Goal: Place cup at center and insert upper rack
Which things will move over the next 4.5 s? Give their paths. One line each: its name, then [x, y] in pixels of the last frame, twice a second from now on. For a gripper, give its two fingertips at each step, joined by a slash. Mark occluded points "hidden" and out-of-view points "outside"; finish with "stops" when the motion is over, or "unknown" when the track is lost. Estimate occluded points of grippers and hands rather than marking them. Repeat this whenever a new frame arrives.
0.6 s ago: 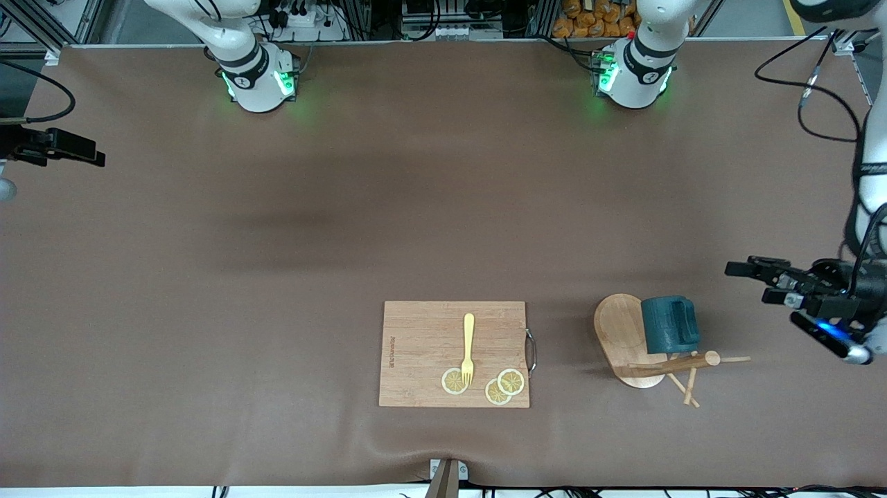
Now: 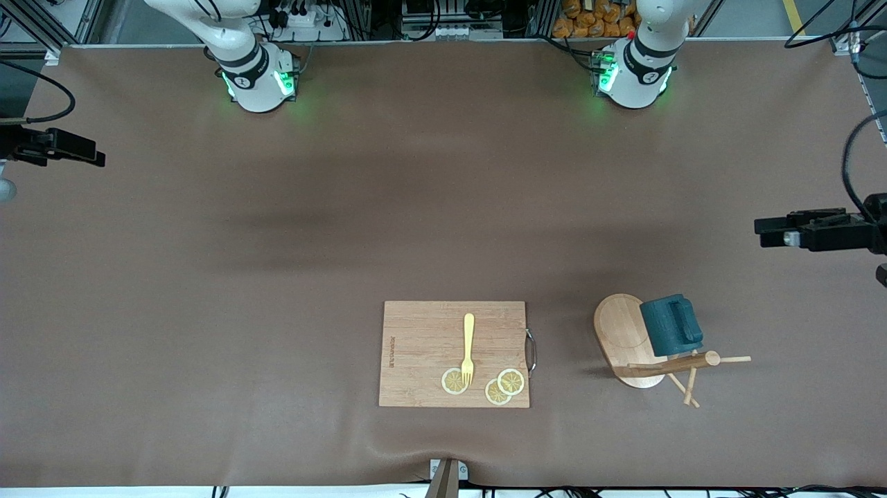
robot's left gripper: [760, 240]/[753, 228] [705, 215]/[739, 209] [727, 199]/[782, 199] [749, 188]/[808, 184] [735, 176]/[790, 171] [758, 176]/[812, 169] [756, 172]/[812, 167] [747, 170]/[804, 166] [746, 171]/[803, 167] [748, 179]/[805, 175]

